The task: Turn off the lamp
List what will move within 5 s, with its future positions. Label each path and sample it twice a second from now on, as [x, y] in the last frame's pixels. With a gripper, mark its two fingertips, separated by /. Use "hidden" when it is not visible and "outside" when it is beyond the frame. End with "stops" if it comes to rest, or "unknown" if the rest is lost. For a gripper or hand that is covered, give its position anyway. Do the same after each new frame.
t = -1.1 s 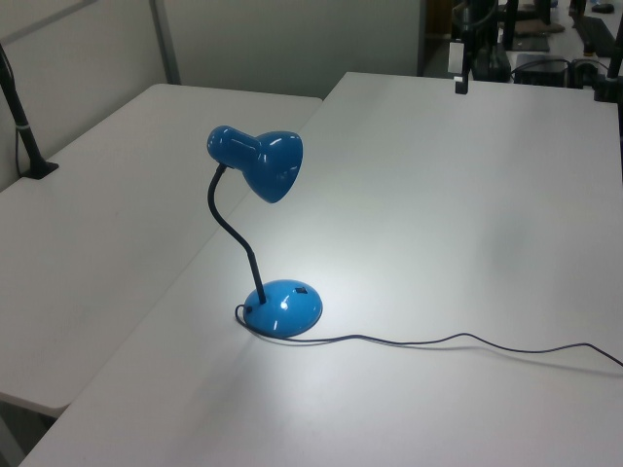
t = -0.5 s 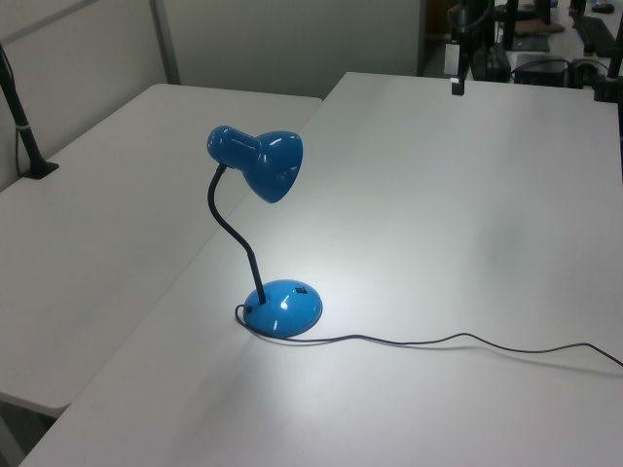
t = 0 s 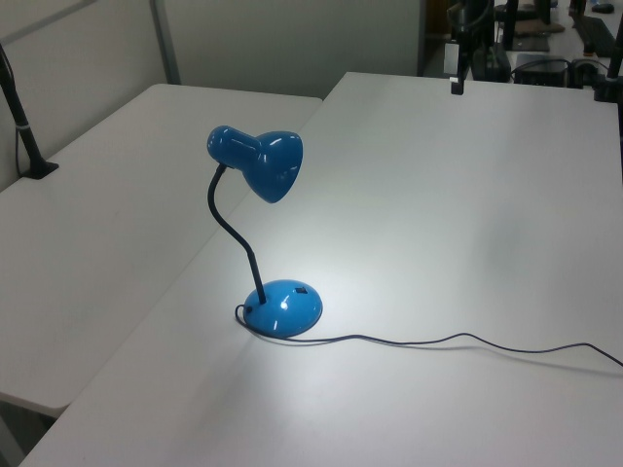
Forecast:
gripper: [478, 75]/[458, 94] [472, 89]/[463, 97] [438, 123]/[438, 123] [409, 164]/[409, 164] [374, 222]/[374, 222] [350, 232]/[350, 233] [332, 253]/[332, 254] [313, 269]/[313, 270] [305, 283]/[306, 283] [301, 290]/[301, 290] [299, 290]/[299, 290]

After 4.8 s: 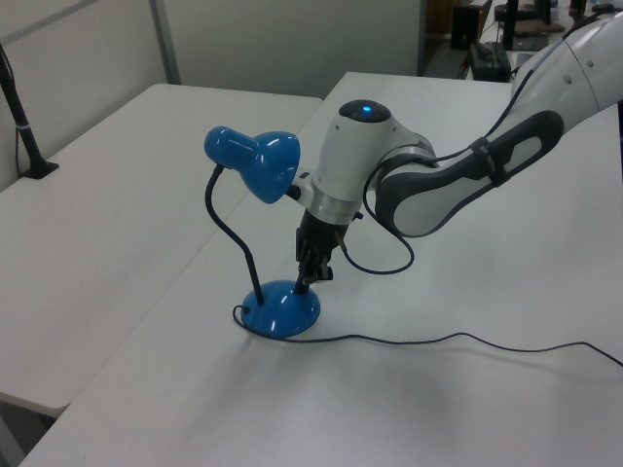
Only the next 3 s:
gripper: [300, 290]/[301, 290] [299, 291]/[300, 291] [317, 295]/[317, 295] [323, 294]/[323, 294] [378, 196]/[378, 213] [441, 113]/[434, 135] [469, 78]/[456, 96]

